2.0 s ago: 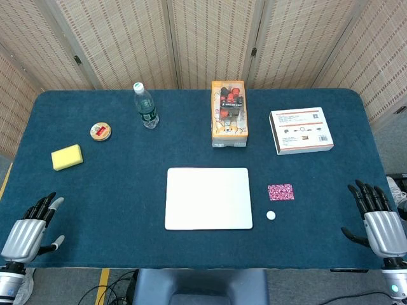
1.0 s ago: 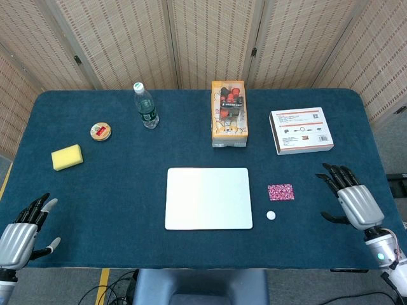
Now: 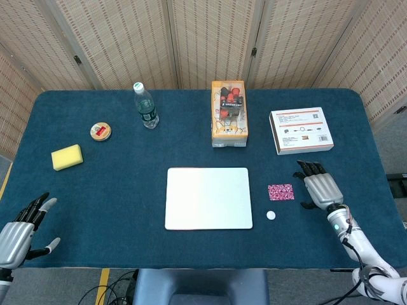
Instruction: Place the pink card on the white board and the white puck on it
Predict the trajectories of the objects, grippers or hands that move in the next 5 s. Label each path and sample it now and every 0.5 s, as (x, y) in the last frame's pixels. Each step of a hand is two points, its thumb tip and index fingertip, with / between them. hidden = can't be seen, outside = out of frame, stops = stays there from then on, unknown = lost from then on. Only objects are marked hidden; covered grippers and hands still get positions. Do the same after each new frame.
pink patterned card: (280, 192) (280, 192) (280, 192) (280, 192) (281, 192) (281, 193) (277, 185) (244, 187) (229, 189) (226, 184) (226, 184)
left robot hand: (59, 239)/(56, 200) (54, 239)/(49, 199) (49, 238)/(42, 197) (49, 238)/(42, 197) (49, 238)/(43, 198) (48, 238)/(41, 198) (52, 238)/(45, 198) (50, 238)/(43, 198) (44, 240)/(36, 199) (45, 238)/(37, 197) (50, 238)/(44, 197)
right robot hand: (301, 203)/(293, 175) (294, 204)/(287, 177) (286, 204)/(280, 178) (284, 203)/(278, 181) (282, 202)/(277, 182) (282, 202)/(277, 183) (279, 194)/(274, 175) (247, 196)/(240, 177) (233, 198)/(225, 175) (244, 200)/(228, 165) (269, 217)/(256, 192)

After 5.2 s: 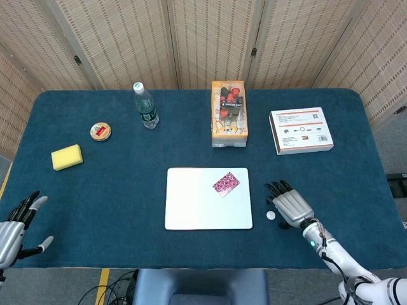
small white puck: (271, 215) (271, 215) (271, 215) (271, 215) (271, 215) (265, 206) (248, 189) (233, 182) (230, 182) stops
left robot hand: (52, 238)/(46, 198) (52, 237)/(46, 197) (52, 237)/(46, 197) (52, 237)/(46, 198) (53, 237)/(47, 198) (55, 238)/(49, 197) (52, 237)/(45, 197) (46, 237)/(38, 197) (45, 238)/(37, 197) (46, 237)/(39, 196) (52, 236)/(47, 196)
right robot hand: (279, 224)/(268, 203) (276, 223)/(267, 206) (275, 222)/(267, 208) (274, 222)/(267, 209) (274, 221)/(267, 209) (268, 213)/(263, 201) (251, 195)/(246, 184) (235, 187)/(231, 176) (232, 186)/(227, 173) (241, 187)/(232, 165) (290, 198)/(284, 168)

